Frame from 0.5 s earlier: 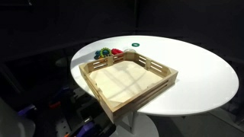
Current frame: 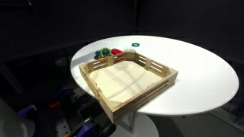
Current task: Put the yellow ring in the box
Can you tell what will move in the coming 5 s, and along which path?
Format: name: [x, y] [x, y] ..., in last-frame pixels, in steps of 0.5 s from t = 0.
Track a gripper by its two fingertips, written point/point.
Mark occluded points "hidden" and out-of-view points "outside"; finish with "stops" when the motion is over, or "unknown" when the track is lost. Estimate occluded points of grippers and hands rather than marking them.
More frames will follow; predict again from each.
yellow-green bumpy ring: [106, 53] [106, 53] [106, 53] [106, 53] [106, 53] [106, 53] [106, 53] [106, 53] [107, 52] [109, 47] [113, 40]
robot gripper: outside outside [107, 20]/[98, 18] [107, 25]/[98, 23] [107, 32]/[98, 28] [106, 42]/[97, 36] [104, 50]/[97, 45] [103, 54]/[99, 51] [102, 52]/[101, 51] [105, 47]/[103, 45] [108, 39]/[107, 38]

